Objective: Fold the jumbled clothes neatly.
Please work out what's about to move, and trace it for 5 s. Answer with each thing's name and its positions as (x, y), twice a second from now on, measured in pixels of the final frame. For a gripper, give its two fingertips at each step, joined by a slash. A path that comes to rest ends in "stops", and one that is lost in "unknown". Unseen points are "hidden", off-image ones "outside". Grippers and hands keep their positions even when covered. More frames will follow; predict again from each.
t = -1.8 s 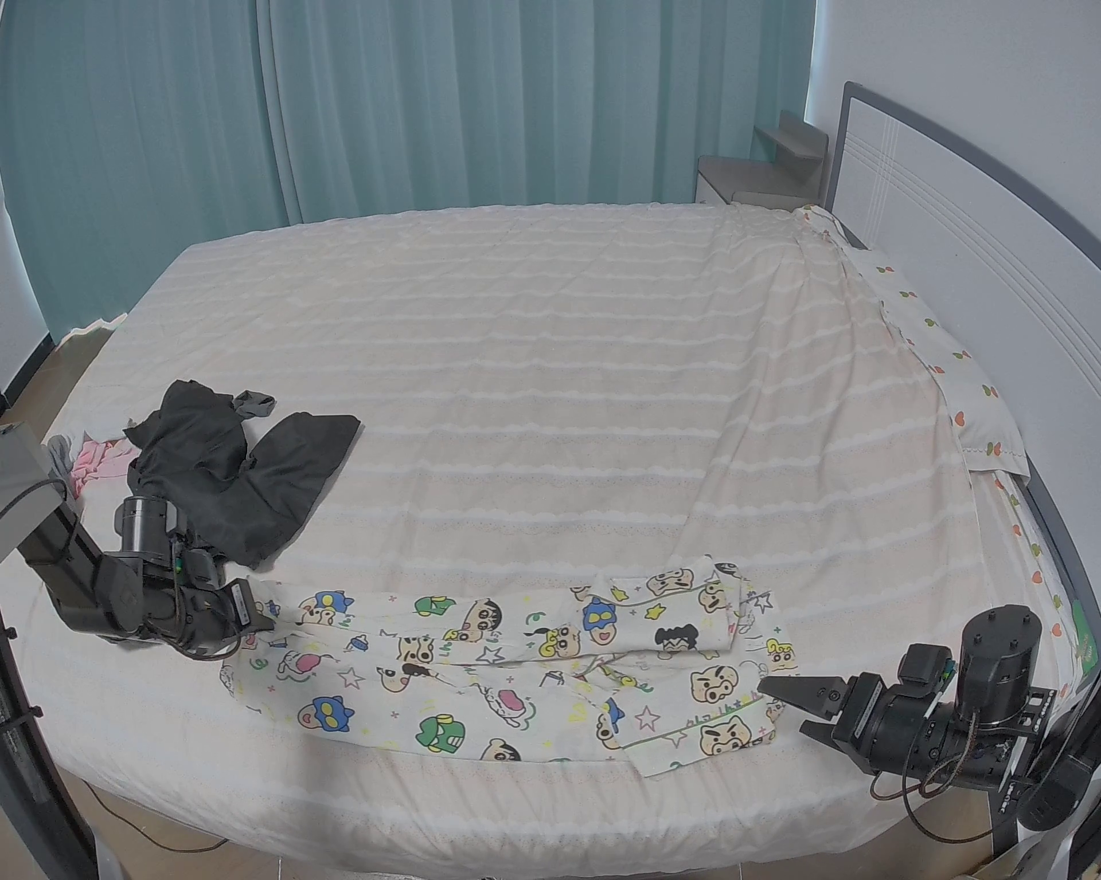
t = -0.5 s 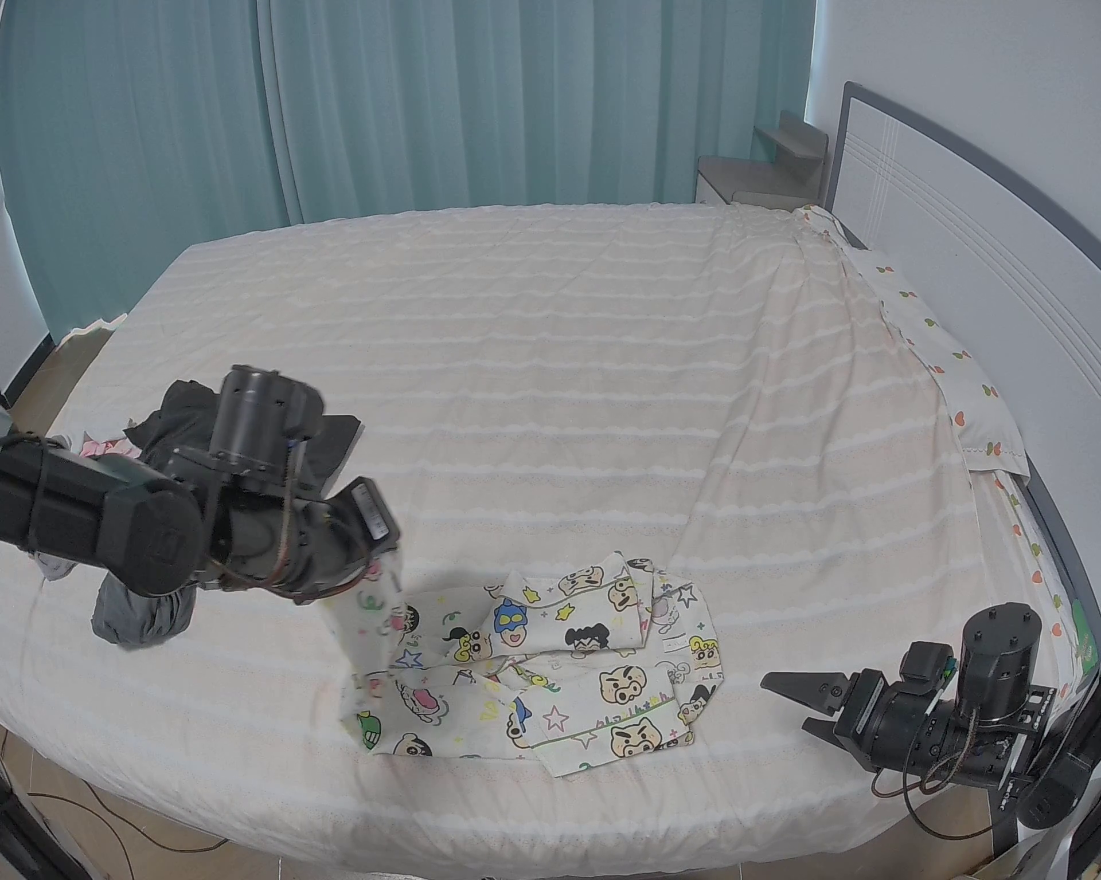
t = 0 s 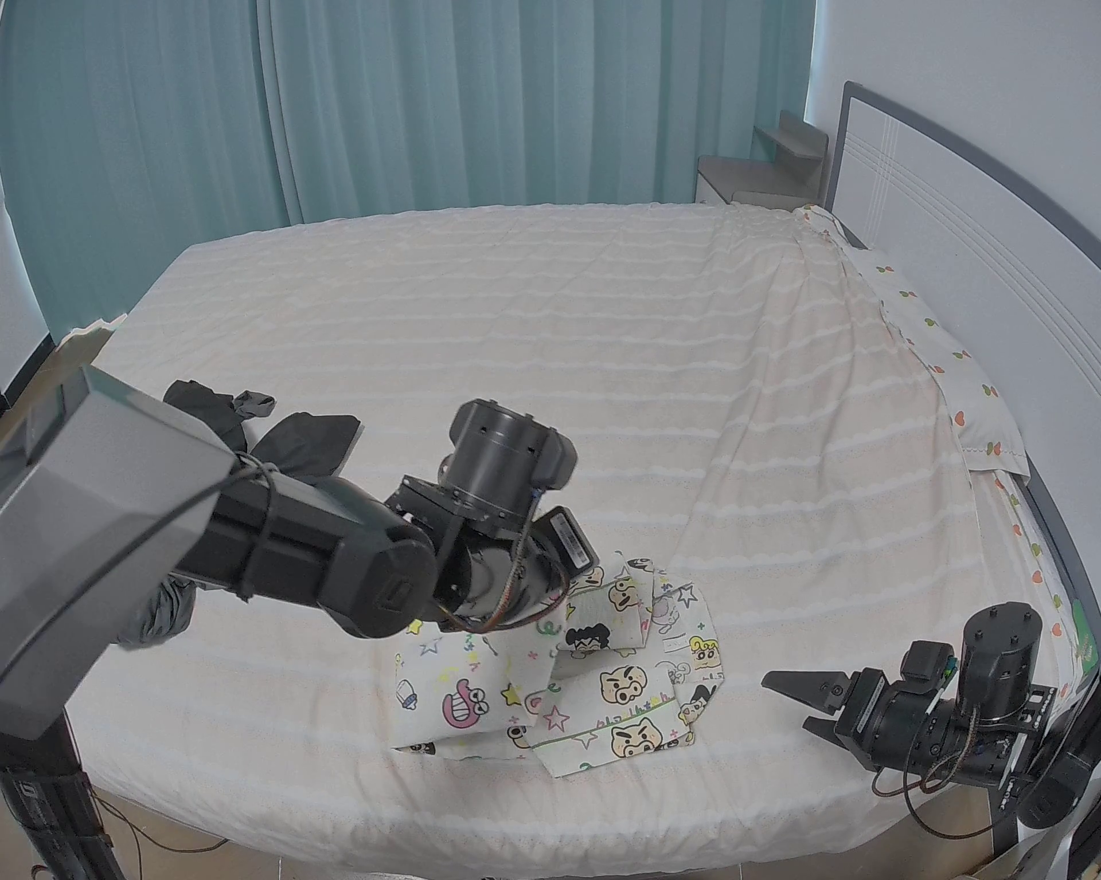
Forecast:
robot's left gripper: (548, 564)/(554, 560) (616, 546)/(621, 541) (637, 574)/(650, 563) (601, 586)/(678, 527) (504, 592)/(576, 525) (313, 669)/(349, 596) (293, 691)/(309, 613) (285, 693)/(297, 615) stops
robot's right gripper: (770, 671)/(807, 713) (768, 672)/(806, 714) (768, 672)/(806, 715) (768, 672)/(806, 715) (770, 674)/(815, 705) (694, 647)/(766, 650) (603, 651)/(689, 609) (576, 668)/(656, 610) (569, 671)/(640, 615) (579, 667)/(637, 621) (624, 638)/(628, 635)

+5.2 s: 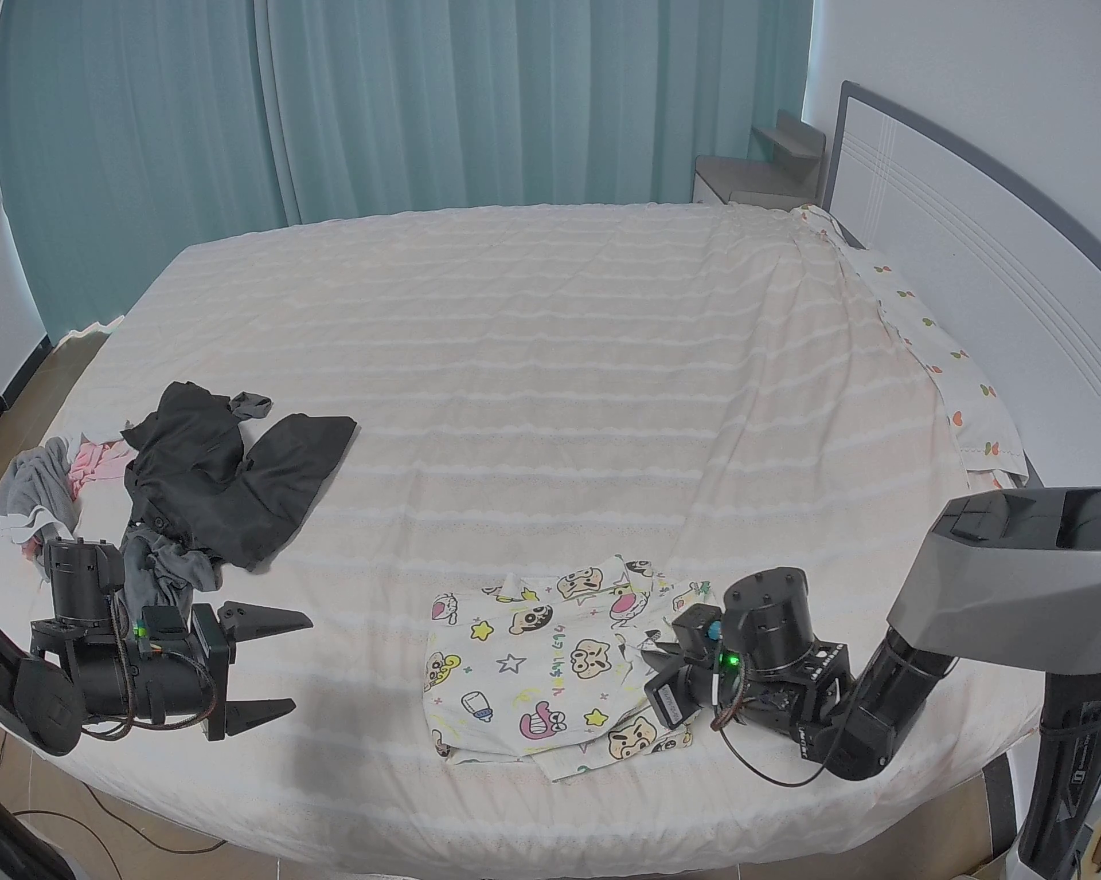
robot's left gripper: (288, 700)/(301, 622) (288, 700)/(302, 623) (289, 701)/(302, 623) (289, 702)/(302, 624) (290, 704)/(303, 627) (290, 704)/(304, 627) (295, 706)/(309, 630) (304, 718)/(318, 643) stops
robot's right gripper: (644, 643)/(647, 641) (685, 673)/(689, 671) (666, 731)/(740, 687) (669, 688)/(744, 650) (705, 706)/(776, 678) (719, 608)/(784, 593) (677, 544)/(722, 566) (663, 560)/(708, 582) (663, 572)/(708, 593) (658, 579)/(703, 599) (675, 588)/(678, 589)

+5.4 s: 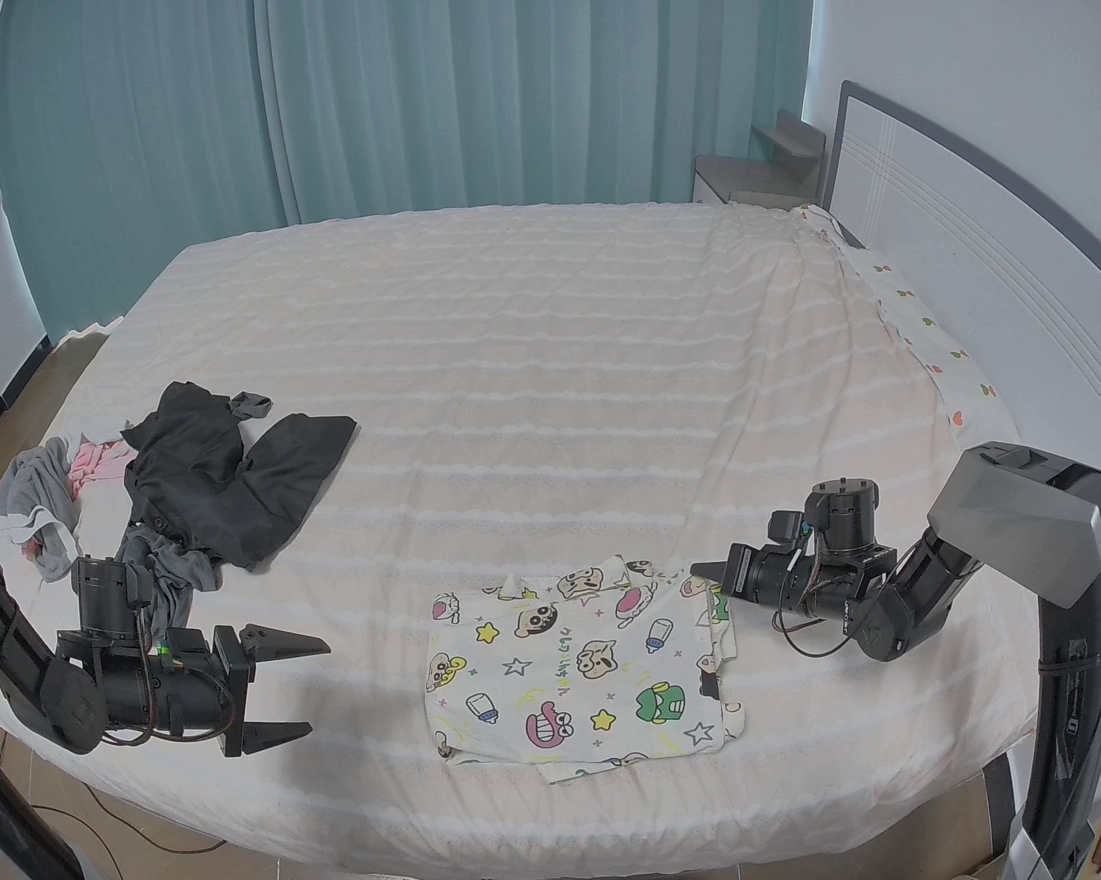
robot's left gripper: (306, 723)/(320, 647) (306, 722)/(320, 647) (306, 723)/(321, 647) (313, 726)/(336, 655) (328, 739)/(357, 671) (329, 741)/(358, 674) (328, 741)/(358, 673) (329, 737)/(357, 669) (329, 739)/(357, 672) (328, 739)/(357, 672) (336, 717)/(378, 656)
robot's right gripper: (692, 560)/(694, 561) (711, 538)/(713, 539) (716, 563)/(720, 564) (724, 620)/(774, 631) (705, 601)/(756, 606) (667, 645)/(723, 641) (661, 658)/(716, 654) (680, 656)/(686, 656) (710, 634)/(712, 634) (720, 633)/(723, 633) (708, 639)/(760, 640)

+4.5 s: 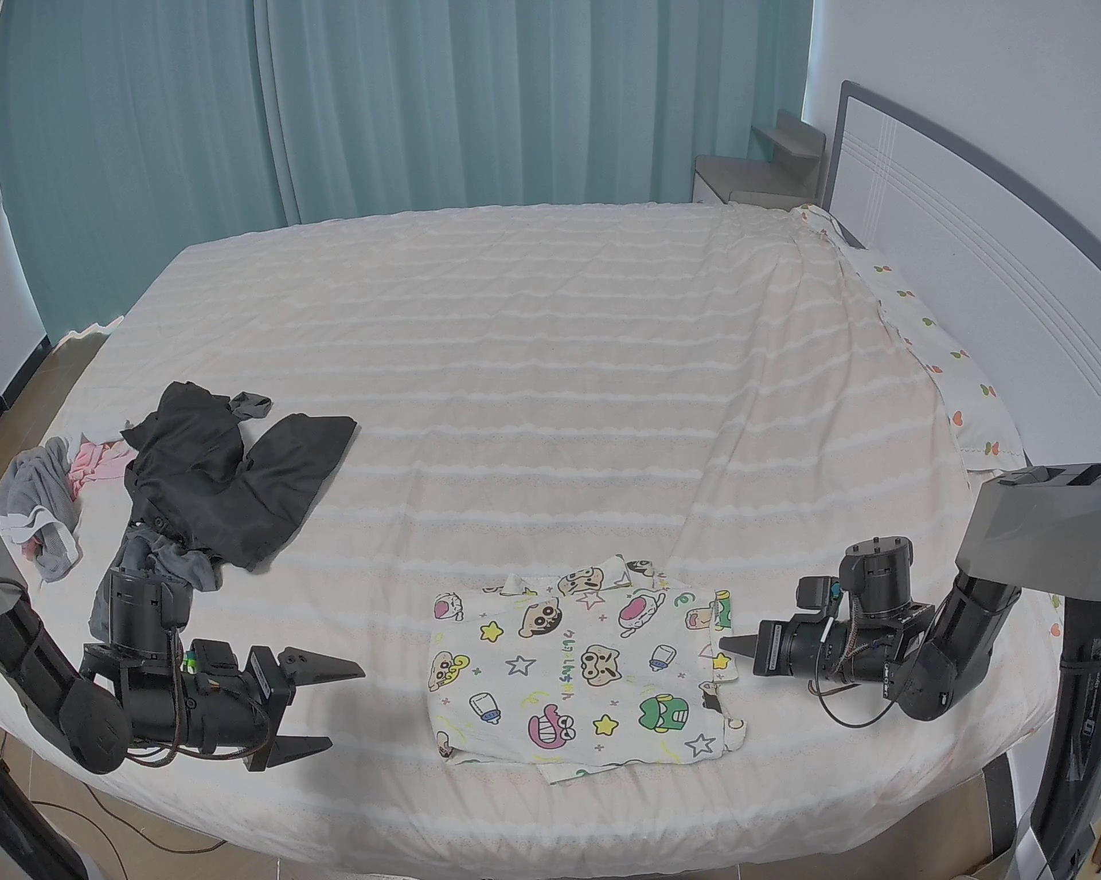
robot's left gripper: (328, 739)/(357, 672) (336, 717)/(378, 656) (421, 683)/(478, 636) (427, 690)/(490, 656) (466, 675)/(474, 671) (484, 682)/(488, 680) (479, 661)/(483, 658) (476, 658)/(481, 656) (469, 659)/(474, 657) stops
robot's right gripper: (720, 633)/(723, 633) (708, 639)/(760, 640) (707, 642)/(757, 645) (694, 639)/(744, 642) (668, 652)/(709, 655) (685, 650)/(688, 650) (690, 643)/(693, 643) (685, 649)/(688, 649) (684, 650)/(687, 650) (680, 651)/(683, 651) (674, 651)/(677, 651)

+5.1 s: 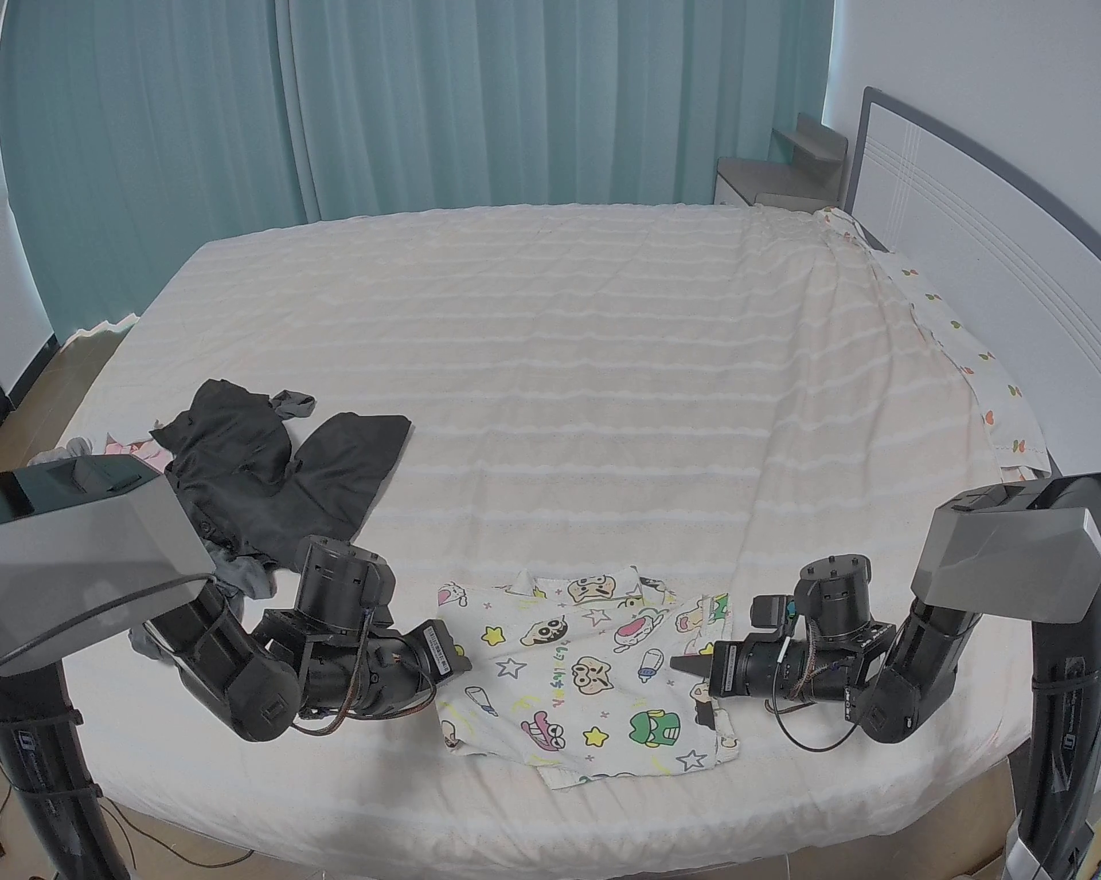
white cartoon-print shirt: (583, 679) (574, 681) (564, 682) (565, 689) (566, 695) stops
robot's left gripper: (461, 663)/(465, 660) (439, 667)/(443, 664) (437, 671)/(441, 668) (438, 679)/(442, 676) (439, 682)/(450, 675) (381, 698)/(443, 666) (325, 672)/(379, 628) (287, 710)/(318, 652) (280, 722)/(308, 664) stops
robot's right gripper: (672, 653)/(674, 653) (657, 656)/(660, 656) (652, 658)/(655, 657) (652, 660)/(655, 660) (646, 666)/(663, 665) (651, 663)/(707, 662) (699, 598)/(750, 611) (596, 609)/(657, 622) (614, 580)/(668, 605) (627, 571)/(684, 598) (603, 681)/(669, 693)

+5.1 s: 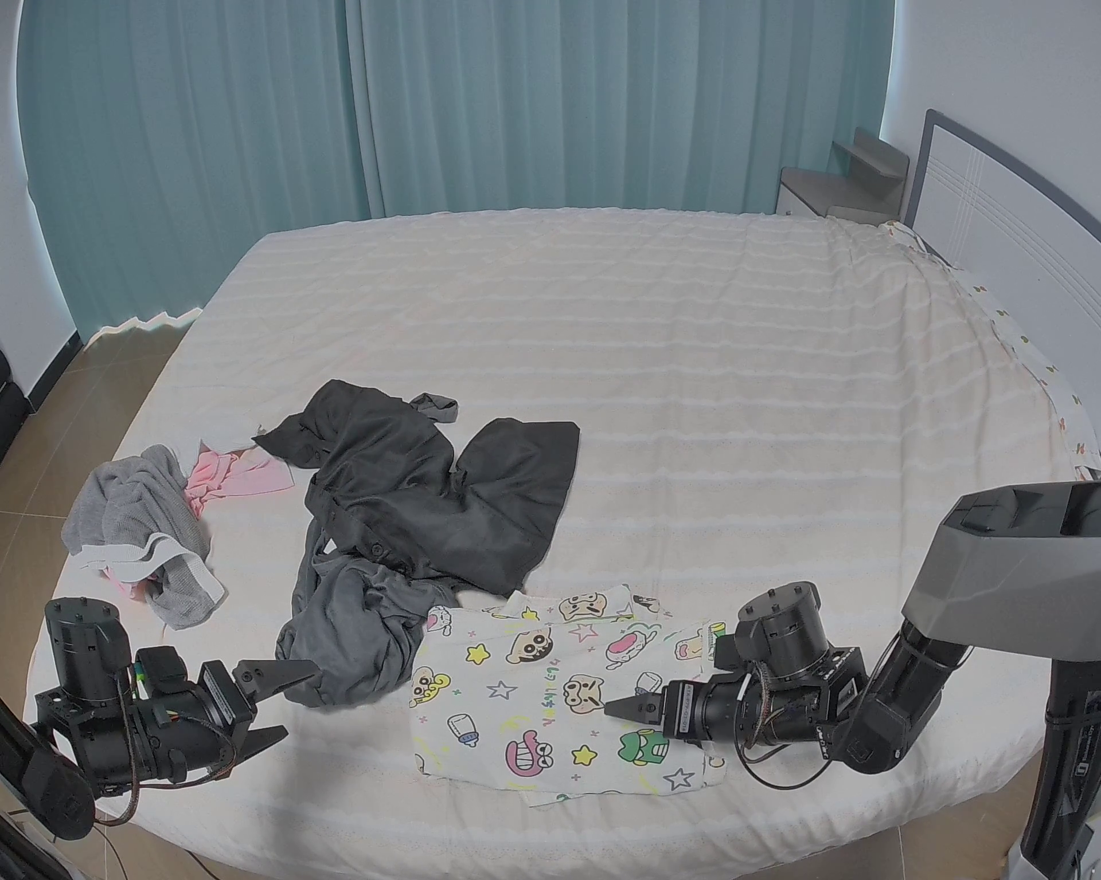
robot's left gripper: (282, 728)/(311, 670) (280, 724)/(309, 666) (229, 698)/(259, 651) (112, 708)/(143, 694) (27, 723)/(83, 742) (45, 734)/(121, 768) (56, 743)/(134, 780) stops
robot's right gripper: (606, 698)/(674, 706) (638, 684)/(709, 688) (796, 598)/(862, 608) (1000, 617)/(1041, 625) (1063, 706)/outside (1040, 735)/outside (1052, 724)/outside (1053, 725)/outside (1022, 744)/(1081, 707) (986, 795)/(1042, 724) (1028, 749)/(1078, 703)

